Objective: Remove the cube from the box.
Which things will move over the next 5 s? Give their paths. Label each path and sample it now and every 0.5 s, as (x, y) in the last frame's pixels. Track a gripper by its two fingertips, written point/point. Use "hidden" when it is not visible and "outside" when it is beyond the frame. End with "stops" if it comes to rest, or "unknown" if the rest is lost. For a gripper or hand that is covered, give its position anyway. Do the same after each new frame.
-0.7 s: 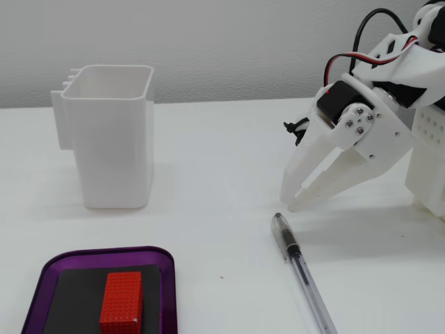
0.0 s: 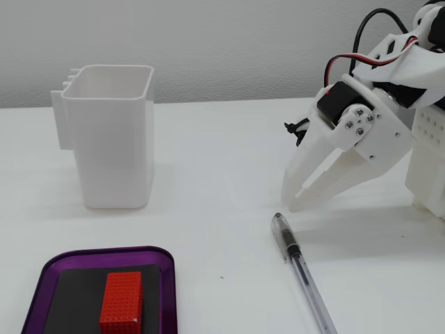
red block: (122, 306) (122, 306) (122, 306) (122, 306) (130, 303) (144, 261) (182, 190) (247, 208) (277, 269) (274, 272) (263, 273)
white robot gripper: (285, 202)/(292, 211) (237, 234)/(280, 232) (166, 260)/(237, 254) (94, 291)/(173, 287) (95, 321)/(164, 314) (117, 282)/(168, 277) (152, 209)/(205, 207) (219, 223)/(269, 217) (250, 283)/(296, 276) (245, 280)/(296, 276) (255, 129)/(298, 157)

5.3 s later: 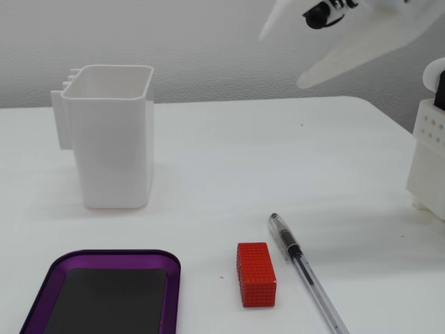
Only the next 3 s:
white robot gripper: (261, 39)/(299, 86) (286, 198)/(322, 212) (286, 214)/(322, 231) (306, 221)/(322, 232) (314, 223)/(322, 232) stops

